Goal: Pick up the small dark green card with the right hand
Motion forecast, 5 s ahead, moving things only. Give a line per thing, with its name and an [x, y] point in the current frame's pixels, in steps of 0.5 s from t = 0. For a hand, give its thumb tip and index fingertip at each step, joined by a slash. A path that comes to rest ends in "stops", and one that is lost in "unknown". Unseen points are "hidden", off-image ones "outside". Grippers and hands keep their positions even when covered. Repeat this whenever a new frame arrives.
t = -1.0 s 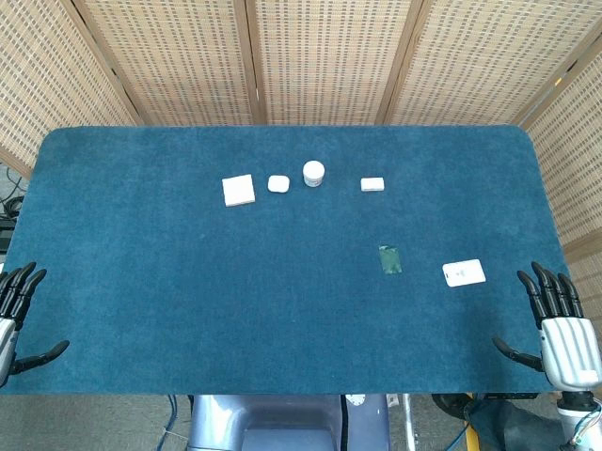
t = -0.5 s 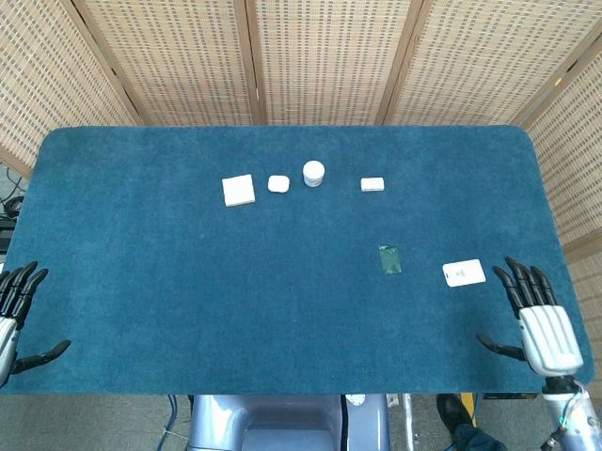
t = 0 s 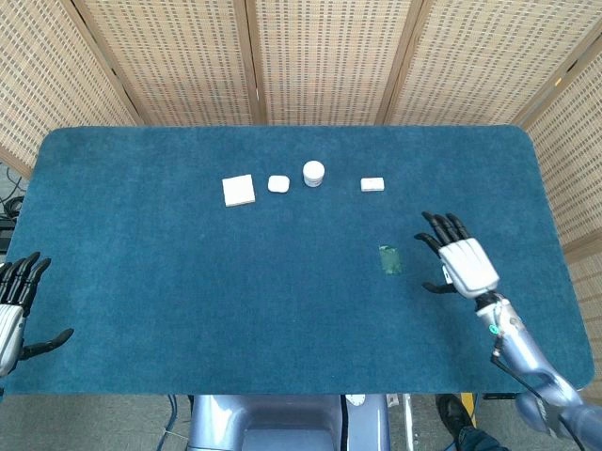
right robot hand: [422, 285]/[415, 237] [394, 274]/[383, 235] [387, 279]/[374, 241] [387, 276]/[375, 240] [391, 267]/[383, 228] [392, 268]/[384, 226] [388, 274]/[380, 236] [389, 272]/[381, 235] [389, 267]/[383, 235] [388, 265]/[383, 240] [386, 265]/[384, 245]

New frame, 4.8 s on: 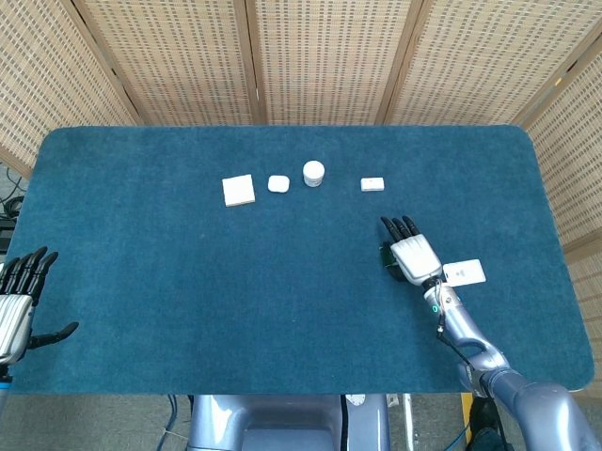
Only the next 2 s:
small dark green card: [390, 256] [390, 256] [390, 249] [401, 214] [418, 175]
right robot hand: [387, 265]/[384, 244] [386, 264]/[383, 247] [386, 255]/[383, 239] [397, 214]/[396, 197] [414, 175]/[415, 157]

